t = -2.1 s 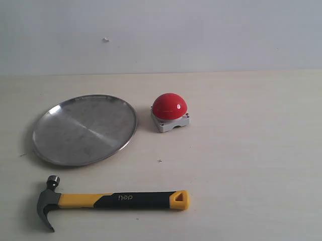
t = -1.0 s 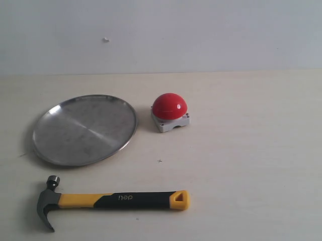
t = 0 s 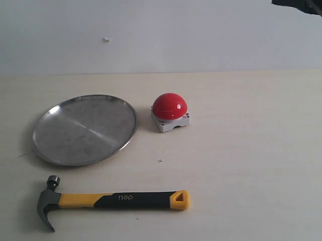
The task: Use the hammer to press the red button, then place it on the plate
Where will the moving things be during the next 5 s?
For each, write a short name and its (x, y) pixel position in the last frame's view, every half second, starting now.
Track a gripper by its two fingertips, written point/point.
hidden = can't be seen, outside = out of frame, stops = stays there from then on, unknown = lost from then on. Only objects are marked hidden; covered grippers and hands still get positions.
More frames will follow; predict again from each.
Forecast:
yellow and black claw hammer: (111, 202) (111, 202) (111, 202) (111, 202) (111, 202) (111, 202) (111, 202) (108, 196) (96, 169) (90, 115) (95, 86)
robot's right gripper: outside outside (297, 97)/(297, 96) (171, 153)/(172, 147) (93, 199)/(98, 171) (71, 207)/(77, 180) (73, 211)/(80, 185) (76, 209)/(81, 194) (57, 175)/(65, 160) (33, 107)/(45, 92) (47, 59)/(63, 46)

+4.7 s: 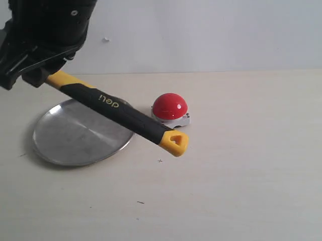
yellow and black claw hammer: (98, 99) (94, 78) (137, 74) (171, 72) (165, 73) (165, 74) (162, 79) stops
robot's left gripper: outside outside outside outside outside outside outside outside outside (116, 95)/(139, 107) (134, 106)/(156, 122)
robot's right gripper: (31, 80)/(46, 67) (55, 52)/(73, 39) (126, 70)/(142, 61) (160, 41)/(173, 39) (160, 45)/(171, 45) (157, 47)/(168, 46) (151, 53)/(162, 51) (152, 52)/(163, 51) (153, 51)/(164, 50) stops

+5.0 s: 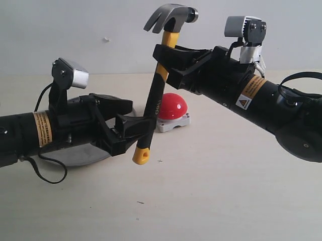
yellow and black claw hammer: (162, 78) (161, 78) (160, 77) (160, 77) (160, 77) (161, 74) (150, 71) (144, 70) (126, 86) (118, 110) (125, 118)
robot's left gripper: (134, 106)/(156, 122) (140, 90)/(163, 106) (155, 105)/(178, 123) (155, 109)/(169, 119) (159, 112)/(168, 118) (158, 107)/(167, 114) (153, 95)/(162, 100) (140, 93)/(150, 96) (119, 106)/(129, 110) (109, 129)/(119, 134) (122, 135)/(132, 139)
robot's right gripper: (154, 50)/(165, 50) (154, 50)/(165, 50) (159, 46)/(169, 49) (159, 46)/(169, 49) (160, 47)/(170, 49) (161, 45)/(171, 47) (163, 39)/(174, 43) (159, 39)/(171, 41) (183, 45)/(191, 42) (284, 9)/(285, 9) outside

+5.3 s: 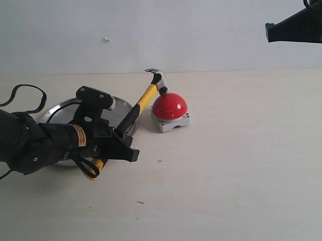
yellow and black claw hammer: (129, 122) (130, 117) (131, 114) (132, 93) (131, 110) (107, 96) (82, 72) (95, 92) (73, 104) (80, 111) (79, 113)
red dome button on grey base: (170, 112) (170, 112) (170, 112) (170, 112) (187, 113) (193, 113) stops
robot's left gripper: (124, 137)/(133, 141) (124, 131)/(133, 135) (125, 133)/(135, 136) (123, 93)/(133, 96) (131, 149)/(140, 152) (107, 88)/(118, 90) (85, 92)/(92, 91) (100, 108)/(104, 104) (76, 118)/(81, 115) (87, 125)/(93, 122) (83, 126)/(89, 123)
robot's right gripper: outside outside outside outside outside outside (295, 4)/(295, 4) (291, 5)/(291, 5) (289, 5)/(290, 4) stops

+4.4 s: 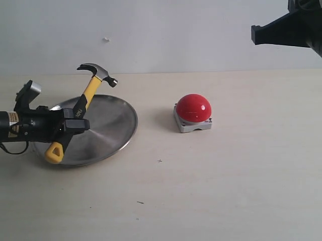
yellow and black claw hammer: (80, 111) (79, 113) (79, 114) (81, 115) (78, 116) (78, 116) (79, 118) (81, 123) (83, 128) stops
round steel plate: (85, 130) (85, 130) (85, 130) (85, 130) (85, 130) (84, 130) (81, 129) (78, 128) stops
robot's left gripper: (85, 126)/(91, 123) (83, 126)/(89, 123) (81, 127)/(88, 124) (86, 130)/(93, 128) (82, 131)/(90, 128) (83, 132)/(90, 129) (82, 132)/(91, 130) (81, 133)/(90, 131) (78, 132)/(94, 128) (75, 104)/(76, 103) (74, 97)/(74, 97)

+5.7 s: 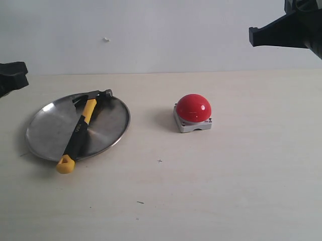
robot's left gripper: (26, 67)/(26, 67) outside outside outside outside stops
robot's right gripper: (285, 6)/(285, 6) (285, 6)/(285, 6) (285, 6)/(285, 6) (285, 6)/(285, 6) (285, 6)/(285, 6) (285, 7)/(285, 7) (285, 7)/(285, 7) (286, 7)/(286, 7) (286, 7)/(286, 7) outside outside

